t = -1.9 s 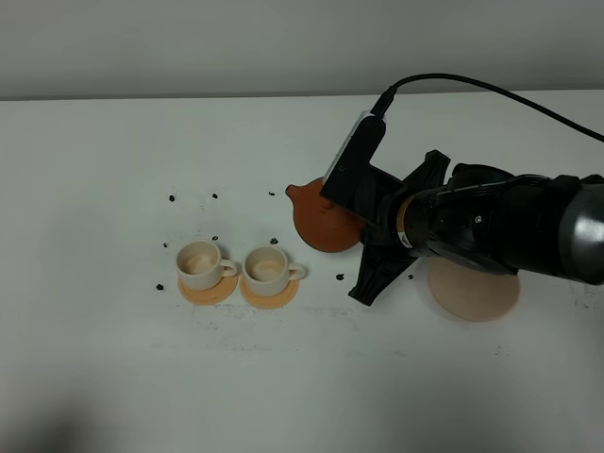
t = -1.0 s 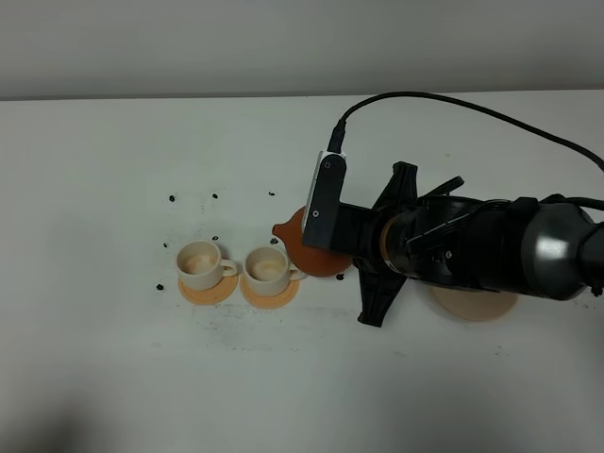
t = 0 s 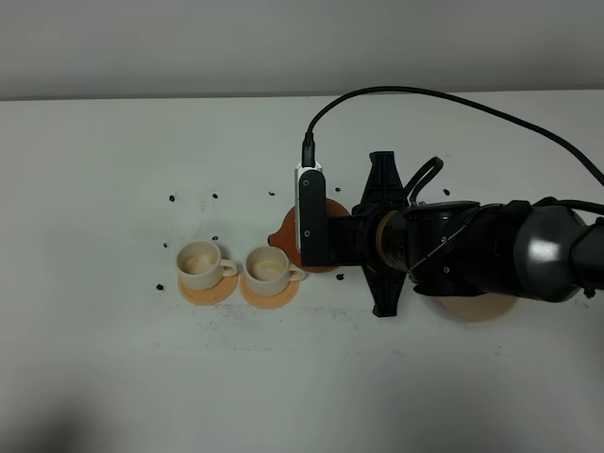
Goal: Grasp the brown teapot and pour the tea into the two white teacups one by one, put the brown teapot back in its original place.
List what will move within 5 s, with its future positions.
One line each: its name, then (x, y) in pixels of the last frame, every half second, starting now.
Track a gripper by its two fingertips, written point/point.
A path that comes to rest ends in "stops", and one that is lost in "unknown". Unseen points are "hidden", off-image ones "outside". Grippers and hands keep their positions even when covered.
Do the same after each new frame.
brown teapot: (314, 235) (311, 233) (311, 230) (311, 229) (310, 227) (308, 226) (302, 220) stops
black robot gripper: (355, 227)/(356, 238) (351, 221)/(353, 231) (350, 216)/(353, 227) (348, 213)/(352, 223) (346, 209)/(350, 219) (344, 206)/(348, 216) (338, 200)/(343, 210) (338, 202)/(343, 212) (337, 201)/(342, 210) (335, 197)/(341, 207) (335, 196)/(341, 205)

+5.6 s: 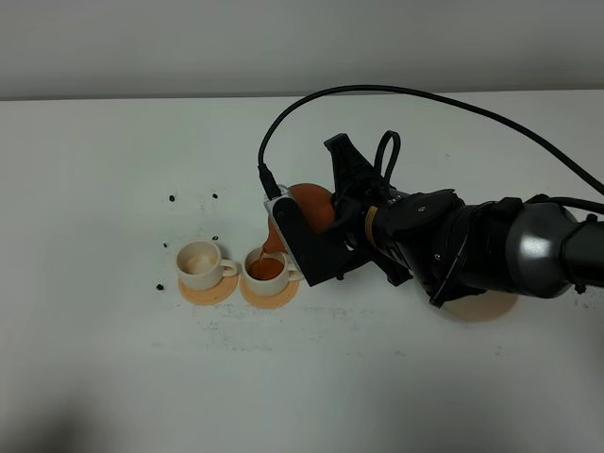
brown teapot: (304, 221) (305, 219) (306, 218) (305, 216) (305, 216) (305, 215) (305, 215) (299, 211) (298, 190) (330, 184) (347, 226)
black robot gripper: (335, 193)/(341, 203) (337, 192)/(342, 201) (336, 190)/(342, 199) (334, 187)/(341, 197) (334, 186)/(340, 195) (333, 184)/(340, 194) (334, 187)/(340, 196) (333, 188)/(338, 197) (337, 176)/(339, 186) (369, 198)/(363, 207) (378, 254)/(370, 262)

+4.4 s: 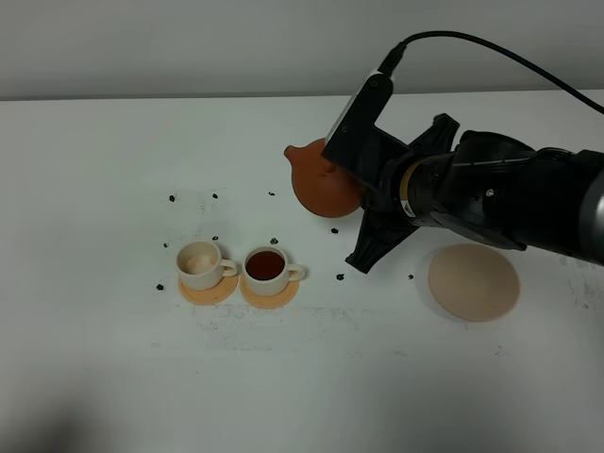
brown teapot: (328, 178) (342, 223) (366, 244) (349, 234) (323, 198) (296, 165) (251, 175) (209, 186) (219, 197) (228, 207) (233, 209)
black robot gripper: (368, 191)/(362, 200) (374, 251)/(366, 259) (394, 272)/(386, 279) (381, 255)/(373, 263) (358, 214)/(351, 223) (334, 176)/(328, 185) (293, 179)/(290, 189) (254, 182)/(253, 193) (262, 187)/(263, 198) (270, 193)/(272, 203) (274, 193)/(276, 203)

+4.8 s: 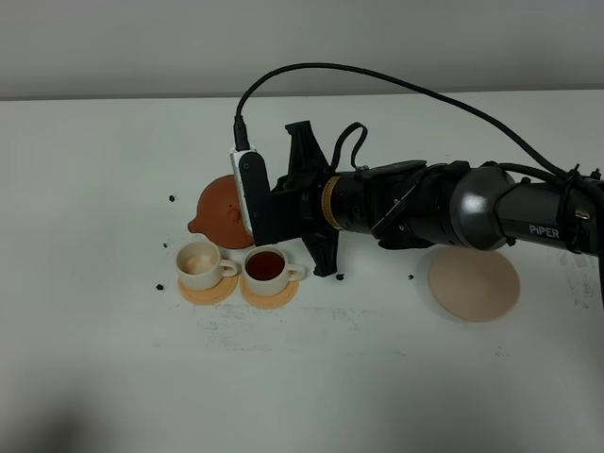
brown teapot: (232, 211) (235, 205) (238, 203) (242, 209) (247, 210) (242, 210) (240, 210) (242, 210) (241, 205) (234, 207) (231, 209)
black robot gripper: (274, 195)/(276, 206) (275, 187)/(278, 197) (277, 184)/(281, 194) (282, 189)/(285, 199) (284, 188)/(289, 198) (278, 187)/(283, 197) (275, 185)/(280, 195) (276, 184)/(281, 194) (274, 179)/(280, 188) (267, 179)/(272, 189) (263, 181)/(268, 191)

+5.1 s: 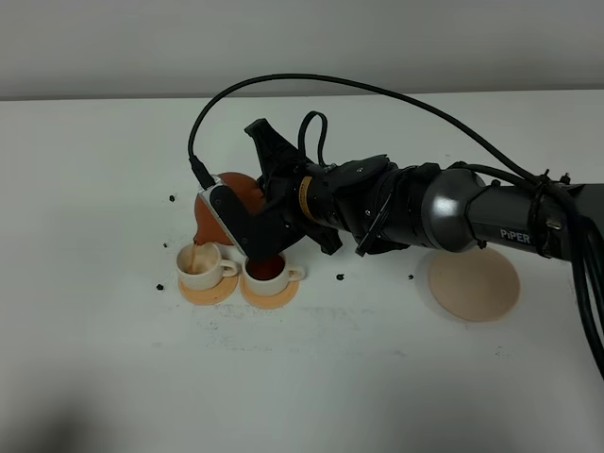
black robot gripper: (262, 181)/(268, 191) (263, 179)/(270, 188) (264, 177)/(271, 186) (264, 176)/(271, 185) (260, 175)/(268, 184) (257, 175)/(265, 184) (256, 176)/(264, 185) (255, 176)/(263, 185) (254, 176)/(261, 185) stops

